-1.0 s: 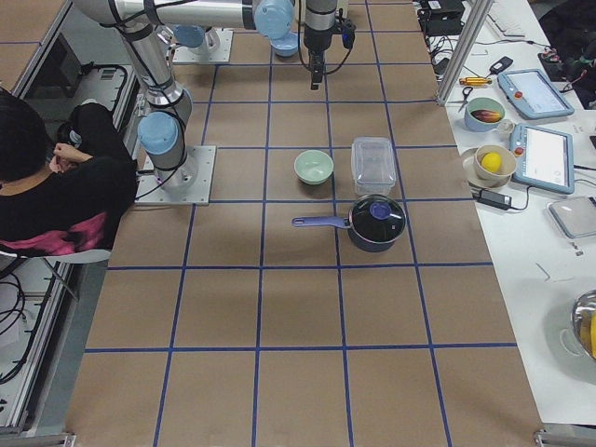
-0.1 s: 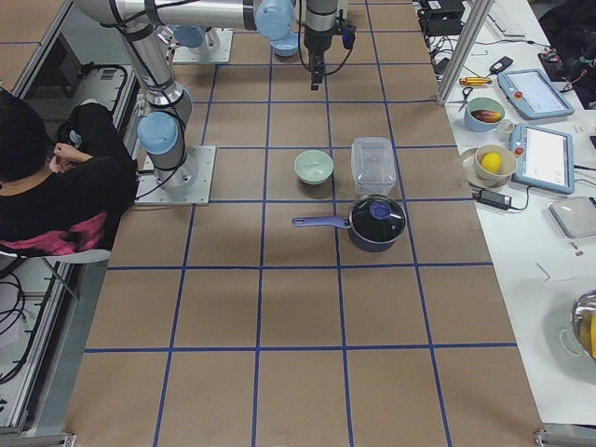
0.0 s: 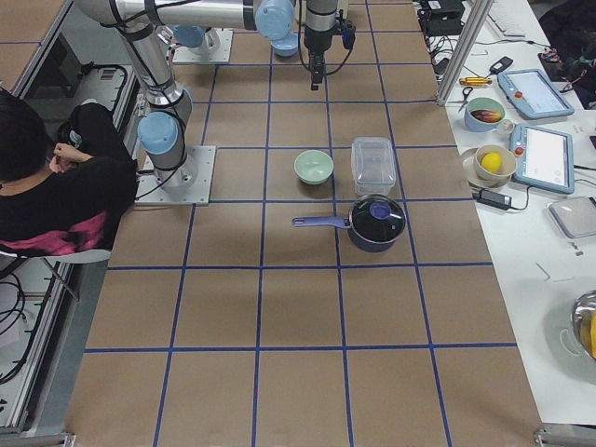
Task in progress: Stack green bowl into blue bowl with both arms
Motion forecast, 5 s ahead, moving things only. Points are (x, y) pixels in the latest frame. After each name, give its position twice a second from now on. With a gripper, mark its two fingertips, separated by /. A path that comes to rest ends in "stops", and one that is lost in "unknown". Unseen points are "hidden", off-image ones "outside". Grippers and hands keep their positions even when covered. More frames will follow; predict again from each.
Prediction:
green bowl: (314, 167) (314, 167) (314, 167) (314, 167) (314, 167) (314, 167) (314, 167) (315, 166) (323, 159) (331, 148) (336, 132)
blue bowl: (286, 44) (286, 44) (286, 44) (286, 44) (293, 45) (302, 46) (315, 52) (335, 70) (338, 81) (340, 88) (341, 89)
left gripper: (315, 89)/(317, 84) (316, 93)/(318, 88) (323, 120)/(325, 114) (330, 147)/(333, 141) (326, 165)/(330, 157) (321, 180)/(324, 171) (318, 191)/(320, 182) (320, 186)/(320, 182) (327, 180)/(328, 176) (334, 171)/(335, 166) (340, 153)/(341, 149)
right gripper: outside outside outside (283, 52)/(285, 47) (292, 53)/(293, 48) (302, 54)/(302, 50) (316, 61)/(316, 57) (337, 79)/(337, 75) (340, 90)/(340, 85) (344, 83)/(344, 78) (346, 62)/(348, 57)

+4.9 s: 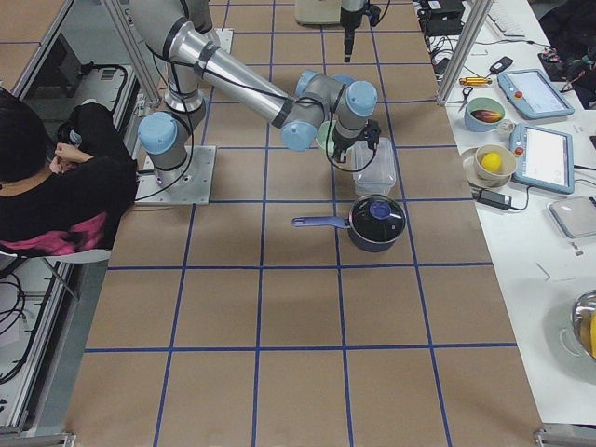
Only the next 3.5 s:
green bowl: (335, 138) (338, 116) (340, 94) (342, 76) (341, 81) (341, 86) stops
left gripper: (339, 160)/(340, 156) (341, 134)/(342, 131) (344, 109)/(344, 105) (346, 87)/(347, 83) (349, 89)/(350, 84) (352, 92)/(353, 86) (342, 90)/(344, 84) (329, 88)/(333, 82)

